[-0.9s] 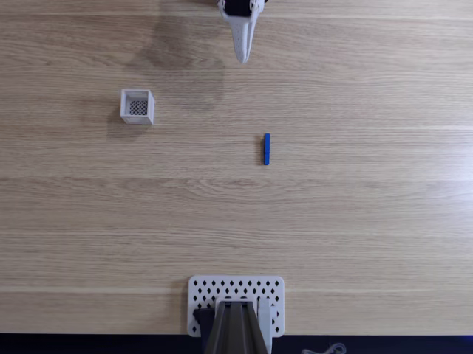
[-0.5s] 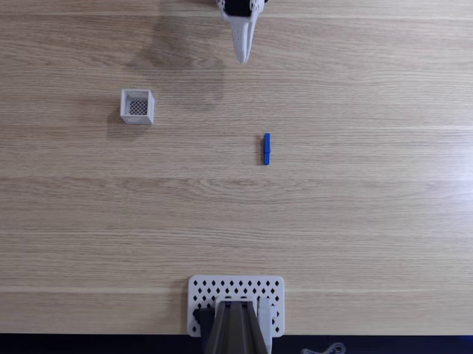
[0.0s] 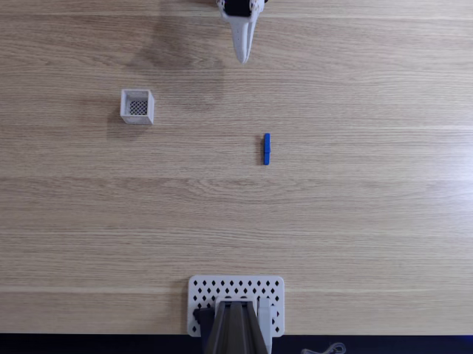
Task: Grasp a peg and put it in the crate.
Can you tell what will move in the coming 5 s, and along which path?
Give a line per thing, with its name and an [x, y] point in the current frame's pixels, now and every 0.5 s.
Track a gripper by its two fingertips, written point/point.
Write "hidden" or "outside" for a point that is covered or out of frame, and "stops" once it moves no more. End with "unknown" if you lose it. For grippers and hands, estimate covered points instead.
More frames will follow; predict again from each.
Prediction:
blue clothes peg: [267, 149] [267, 149] [267, 149] [267, 149] [267, 149] [267, 149] [267, 149] [267, 149] [266, 149] [240, 145] [180, 129]
gripper: [243, 62]/[243, 62] [243, 62]/[243, 62] [243, 62]/[243, 62] [242, 60]/[242, 61] [238, 88]/[238, 88] [257, 129]/[258, 129] [260, 133]/[277, 132] [259, 136]/[276, 136] [259, 141]/[267, 141] [253, 144]/[256, 144] [167, 117]/[170, 118]

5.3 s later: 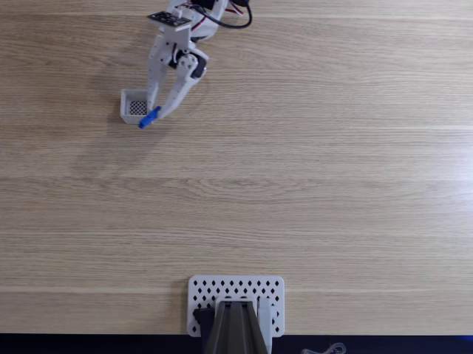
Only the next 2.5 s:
blue clothes peg: [149, 117] [133, 110] [124, 105] [125, 104] [133, 104] [140, 104]
gripper: [156, 113]/[158, 114] [136, 105]/[139, 106] [130, 101]/[133, 103] [130, 102]/[137, 107] [131, 101]/[132, 102] [173, 110]/[173, 110]

